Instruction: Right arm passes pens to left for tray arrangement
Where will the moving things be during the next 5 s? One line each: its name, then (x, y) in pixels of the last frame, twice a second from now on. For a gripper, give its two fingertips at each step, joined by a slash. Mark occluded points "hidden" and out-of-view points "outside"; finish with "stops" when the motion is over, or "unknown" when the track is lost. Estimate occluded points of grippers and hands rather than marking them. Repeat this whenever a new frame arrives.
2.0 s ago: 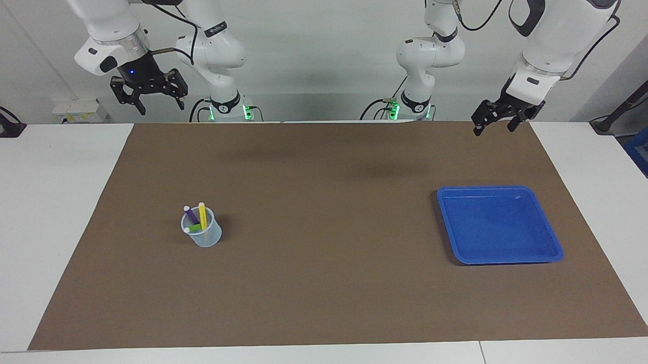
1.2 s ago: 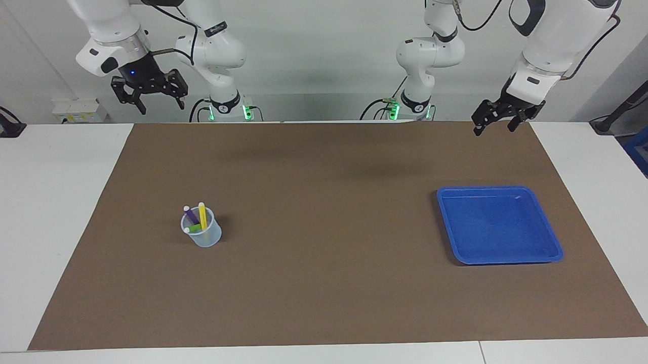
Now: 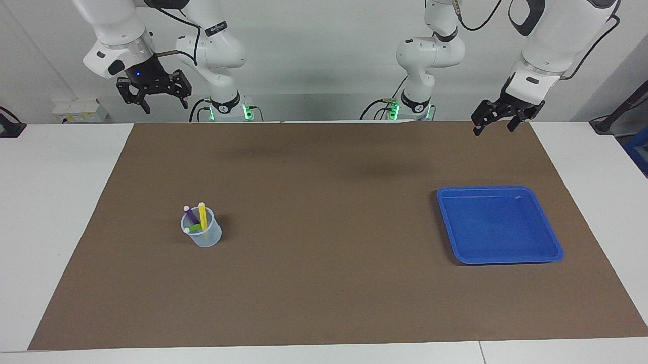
purple pen: (197, 223) (197, 223) (197, 223) (197, 223) (197, 223) (197, 223) (197, 223) (197, 223) (197, 223) (197, 219) (190, 200)
robot's left gripper: (478, 133)/(510, 129) (477, 133)/(508, 129) (475, 133)/(506, 129) (465, 135)/(495, 130) (438, 133)/(463, 123) (411, 130)/(434, 118) (399, 130)/(419, 115) (389, 131)/(403, 114) (382, 133)/(390, 114) (362, 130)/(366, 111) (357, 130)/(360, 111)
robot's right gripper: (150, 111)/(185, 107) (145, 112)/(180, 106) (145, 123)/(180, 117) (149, 174)/(182, 167) (164, 211)/(197, 203) (173, 217)/(204, 211) (178, 217)/(197, 213) (182, 216)/(195, 213) (185, 215)/(191, 214) (185, 212)/(191, 211) (175, 188)/(181, 187)

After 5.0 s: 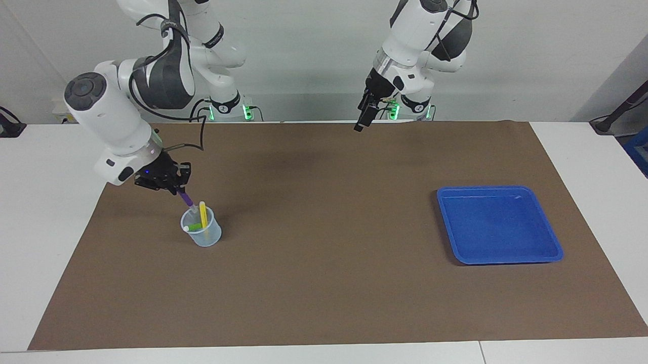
purple pen: (190, 203) (188, 169) (232, 172) (278, 176) (309, 175) (316, 173) stops
robot's left gripper: (357, 130)/(360, 111) (354, 129)/(357, 110) (350, 127)/(352, 108) (347, 133)/(344, 115) (327, 149)/(323, 131) (324, 164)/(318, 145) (319, 174)/(314, 157) (321, 178)/(315, 161) (321, 180)/(315, 165) (318, 182)/(312, 167) (316, 182)/(312, 173)
robot's right gripper: (176, 191)/(182, 190) (174, 158)/(180, 157) (217, 162)/(222, 161) (266, 168)/(271, 168) (300, 166)/(304, 167) (302, 166)/(307, 167) (306, 166)/(311, 167) stops

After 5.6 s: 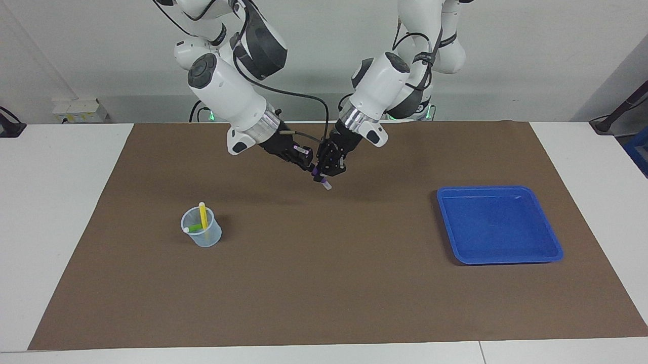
purple pen: (318, 175) (318, 175) (316, 173) (347, 173) (378, 174) (411, 174) (452, 176) (489, 180) (527, 190) (532, 209) (533, 224)
robot's left gripper: (316, 181)/(314, 177) (316, 181)/(314, 177) (311, 178)/(309, 174) (313, 177)/(313, 173) (344, 179)/(345, 176) (412, 180)/(414, 177) (449, 181)/(453, 178) (481, 181)/(485, 179) (522, 190)/(528, 189) (528, 209)/(534, 209) (527, 225)/(533, 225)
robot's right gripper: (307, 168)/(312, 169) (307, 168)/(311, 169) (300, 168)/(314, 171) (252, 158)/(278, 163) (185, 180)/(219, 177) (179, 200)/(212, 194) (190, 204)/(212, 201) (193, 205)/(208, 203) stops

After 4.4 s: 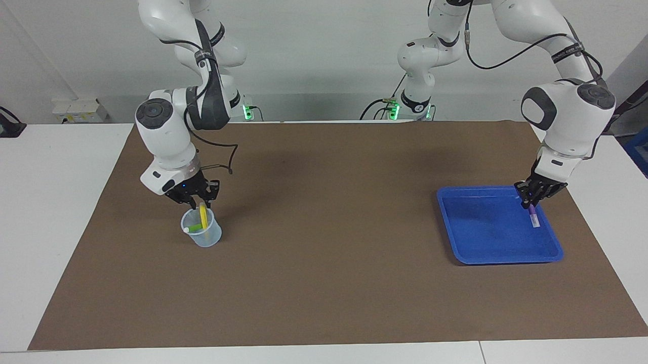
purple pen: (532, 207) (533, 223) (533, 224) (534, 224) (529, 225) stops
yellow pen: (205, 222) (205, 222) (205, 222) (205, 222) (205, 216) (199, 185) (194, 155) (213, 155) (246, 167) (276, 172) (304, 176)
robot's left gripper: (527, 208)/(532, 207) (529, 223)/(534, 223) (528, 226)/(533, 226) (530, 225)/(535, 225) (526, 227)/(531, 227) (521, 227)/(537, 226) (519, 229)/(536, 227) (508, 225)/(527, 222) (480, 205)/(504, 198) (419, 201)/(436, 186) (379, 190)/(388, 169)
robot's right gripper: (195, 208)/(209, 206) (197, 208)/(208, 207) (198, 208)/(207, 207) (199, 208)/(205, 208) (199, 202)/(205, 201) (186, 166)/(192, 165) (184, 135)/(191, 134) (201, 136)/(207, 134) (235, 148)/(240, 147) (269, 153)/(273, 153) (296, 155)/(300, 155)

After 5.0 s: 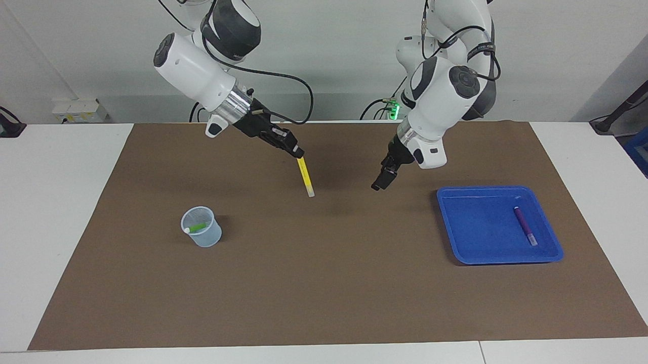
yellow pen: (306, 176) (313, 179) (313, 179) (313, 179) (313, 178) (312, 177) (319, 176) (331, 177) (380, 186) (447, 192) (497, 194)
robot's left gripper: (377, 189)/(385, 168) (343, 187)/(347, 167) (314, 180)/(317, 162) (309, 182)/(311, 168) (308, 180)/(308, 174) (308, 179)/(307, 175) (305, 177)/(305, 174) (319, 180)/(320, 176) (374, 191)/(376, 187) (443, 196)/(447, 194) (491, 193)/(496, 192)
robot's right gripper: (297, 155)/(301, 155) (305, 157)/(309, 158) (305, 158)/(308, 159) (305, 158)/(308, 159) (305, 158)/(308, 159) (305, 158)/(308, 160) (295, 157)/(309, 161) (245, 158)/(269, 159) (183, 181)/(215, 173) (179, 212)/(209, 203) (170, 230)/(200, 222)

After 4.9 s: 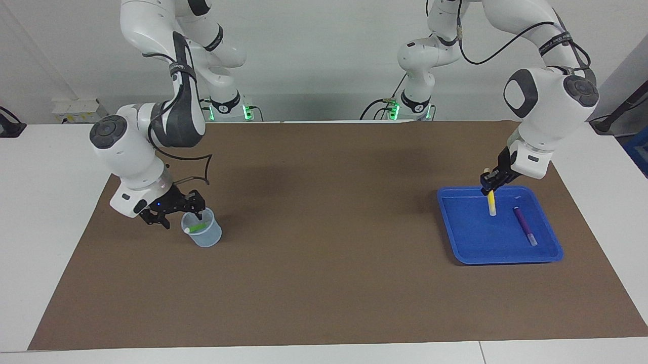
yellow pen: (490, 192) (517, 201) (522, 224) (521, 227) (519, 230) stops
green pen: (197, 227) (197, 227) (197, 227) (194, 220) (190, 214) (188, 196) (194, 176) (214, 168) (236, 164) (251, 170) (266, 183)
robot's left gripper: (484, 194)/(489, 192) (513, 200)/(519, 200) (519, 223)/(525, 222) (517, 230)/(522, 229) (515, 231)/(520, 231) (509, 231)/(524, 229) (506, 230)/(526, 228) (496, 229)/(517, 223) (464, 221)/(483, 210) (418, 209)/(432, 191) (375, 197)/(383, 175)
robot's right gripper: (170, 226)/(200, 218) (179, 232)/(196, 227) (182, 232)/(195, 228) (185, 231)/(191, 229) (181, 222)/(187, 221) (176, 191)/(183, 189) (178, 175)/(185, 173) (199, 167)/(205, 166) (220, 160)/(225, 161) (230, 168)/(233, 169) (246, 179)/(249, 181)

